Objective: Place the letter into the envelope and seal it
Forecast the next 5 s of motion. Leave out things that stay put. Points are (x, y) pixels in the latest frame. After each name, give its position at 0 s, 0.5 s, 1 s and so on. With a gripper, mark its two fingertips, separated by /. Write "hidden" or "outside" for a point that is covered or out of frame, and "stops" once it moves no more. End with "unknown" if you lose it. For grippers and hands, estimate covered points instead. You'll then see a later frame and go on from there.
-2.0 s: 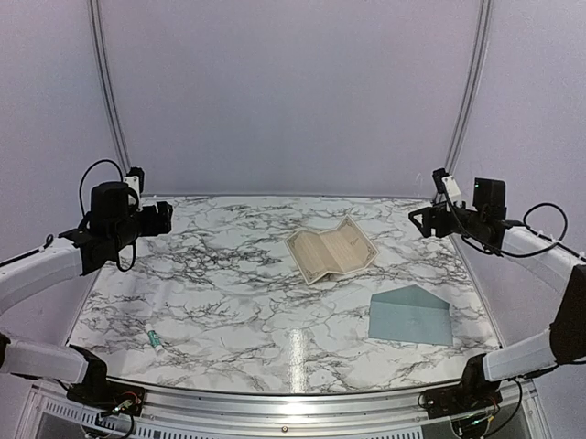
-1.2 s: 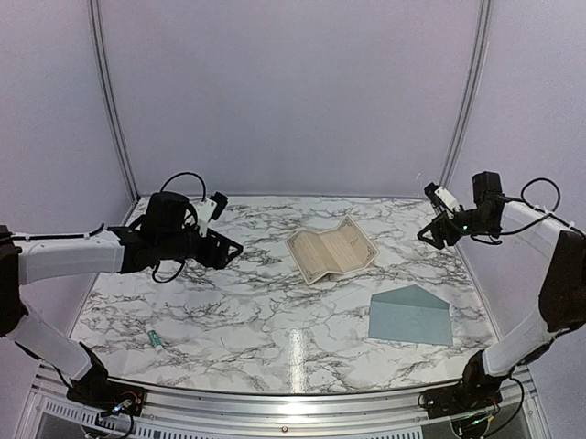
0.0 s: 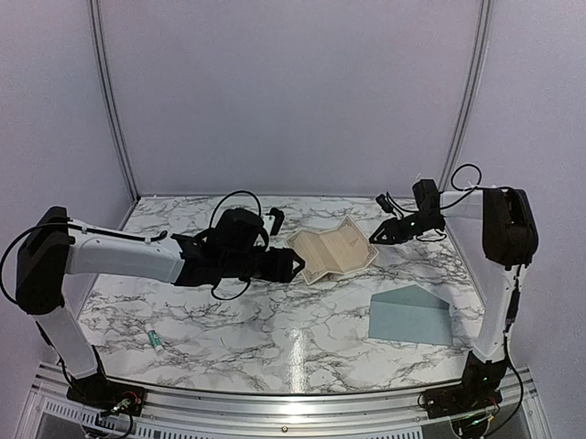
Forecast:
beige letter paper: (331, 251) (331, 251) (336, 245) (344, 237) (345, 245) (347, 253) (348, 257) (348, 259) (349, 262) (337, 261) (320, 259)
robot's left gripper: (281, 262)/(303, 265) (283, 267)/(305, 270) (285, 269)/(306, 273) (278, 261)/(300, 267) (249, 236)/(275, 242) (279, 259)/(297, 266) (304, 269)/(311, 270) (312, 267)/(315, 267) (316, 276)/(316, 276) (307, 277)/(307, 277) (291, 261)/(291, 261)
robot's right gripper: (370, 241)/(377, 240) (362, 247)/(366, 247) (364, 248)/(364, 248) (375, 213)/(375, 213) (362, 212)/(362, 212) (358, 214)/(358, 214) (357, 226)/(357, 225) (357, 225)/(357, 225) (357, 230)/(357, 230) (368, 222)/(370, 209) (350, 237)/(350, 209)

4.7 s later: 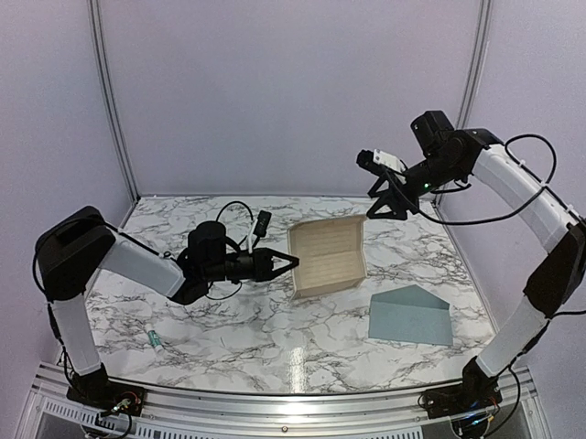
beige letter paper: (328, 255) (313, 263) (316, 269) (318, 274) (319, 268) (319, 264) (318, 261) (320, 268) (314, 269) (307, 284) (292, 297)
robot's left gripper: (297, 263)/(297, 263) (292, 274)/(292, 274) (296, 288)/(296, 288) (298, 284)/(298, 284) (288, 279)/(302, 284) (290, 283)/(298, 286) (292, 288)/(292, 288) (294, 277)/(294, 277) (287, 272)/(287, 272) (278, 285)/(278, 285) (270, 295)/(270, 295)
robot's right gripper: (368, 216)/(370, 197) (342, 236)/(342, 207) (332, 258)/(329, 228) (327, 251)/(326, 242) (327, 245)/(327, 244) (328, 241)/(328, 241) (330, 237)/(330, 237) (333, 283)/(331, 266) (349, 317)/(341, 294) (342, 284)/(336, 261) (322, 308)/(314, 287)

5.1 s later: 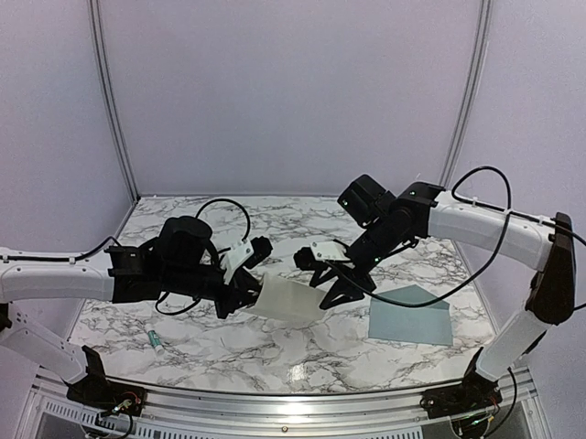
beige letter paper: (287, 299) (292, 299) (297, 298) (300, 295) (296, 275) (291, 253) (287, 245) (287, 248) (287, 250) (291, 248) (294, 250)
robot's left gripper: (269, 295)/(269, 295) (272, 299)/(272, 299) (272, 299)/(272, 299) (263, 284)/(268, 296) (217, 247)/(235, 260) (233, 257)/(248, 260) (247, 251)/(263, 248) (254, 248)/(266, 241) (260, 236)/(264, 232) (270, 235)/(274, 234) (279, 239)/(280, 239)
robot's right gripper: (321, 307)/(313, 287) (316, 298)/(310, 277) (319, 302)/(315, 292) (318, 299)/(318, 299) (320, 288)/(320, 288) (308, 258)/(308, 258) (303, 252)/(303, 252) (302, 260)/(302, 260) (301, 265)/(301, 265) stops

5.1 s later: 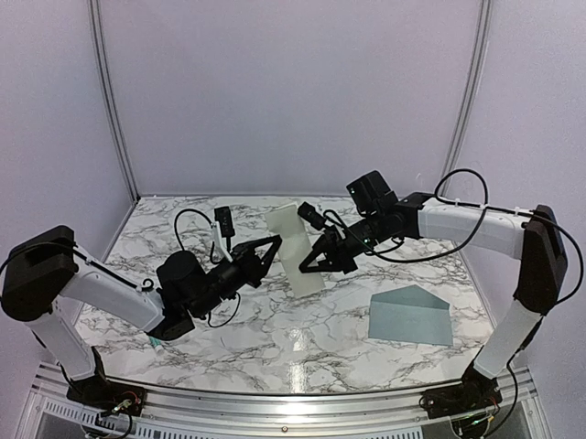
beige letter paper: (295, 251) (290, 247) (290, 247) (295, 251) (295, 251) (295, 251) (296, 253) (305, 256) (317, 258) (327, 259) (325, 257)
robot's left gripper: (279, 239)/(279, 239) (275, 238)/(275, 238) (276, 238)/(276, 238) (273, 241)/(284, 242) (283, 252)/(294, 251) (288, 250)/(291, 250) (285, 252)/(287, 252) (308, 251)/(311, 253) (313, 258)/(320, 261) (296, 260)/(307, 266) (291, 255)/(309, 257)
robot's right gripper: (302, 268)/(302, 267) (311, 258)/(311, 252) (309, 257)/(308, 251) (300, 255)/(300, 255) (299, 253)/(299, 253) (300, 254)/(300, 252) (326, 238)/(327, 224) (328, 249)/(323, 241) (326, 246)/(325, 246) (327, 242)/(327, 242) (329, 240)/(329, 240)

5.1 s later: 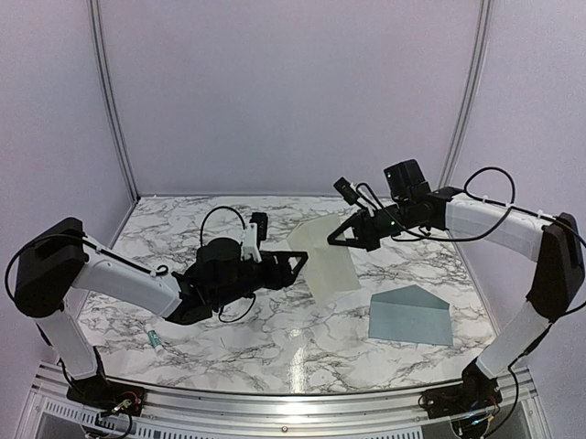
beige letter paper: (325, 257) (319, 272) (321, 269) (327, 266) (334, 263) (335, 253) (334, 279) (331, 281) (332, 280) (319, 277) (318, 273)
robot's left gripper: (288, 256)/(306, 256) (303, 255)/(306, 255) (302, 254)/(303, 254) (305, 252)/(306, 252) (278, 260)/(291, 259) (283, 264)/(305, 270) (306, 259)/(321, 261) (310, 259)/(317, 259) (316, 265)/(318, 265) (301, 266)/(303, 266) (301, 262)/(302, 262)
robot's right gripper: (328, 241)/(328, 241) (320, 250)/(324, 245) (314, 258)/(320, 252) (321, 254)/(323, 252) (327, 251)/(327, 251) (327, 239)/(327, 239) (325, 237)/(325, 237) (327, 239)/(332, 230) (350, 273)/(357, 255) (345, 274)/(350, 256) (328, 280)/(333, 269)

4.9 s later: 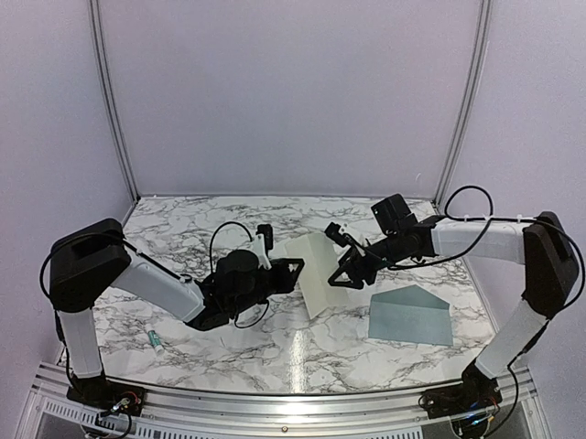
beige letter paper: (318, 273) (319, 275) (320, 280) (319, 278) (323, 248) (320, 245) (317, 247) (316, 250) (321, 252) (322, 253) (327, 252)
robot's left gripper: (301, 262)/(301, 262) (301, 266)/(305, 264) (283, 284)/(293, 279) (274, 282)/(284, 276) (257, 285)/(270, 279) (283, 267)/(295, 267) (300, 247)/(310, 251) (307, 253)/(311, 254) (312, 254)/(312, 254) (313, 257)/(314, 257) (319, 254)/(319, 255)
robot's right gripper: (329, 282)/(335, 269) (322, 276)/(323, 274) (321, 281)/(322, 280) (323, 281)/(323, 281) (328, 252)/(328, 252) (322, 244)/(322, 244) (315, 260)/(315, 260) (315, 265)/(315, 264) (327, 262)/(327, 256) (347, 245)/(344, 232) (328, 269)/(326, 266)

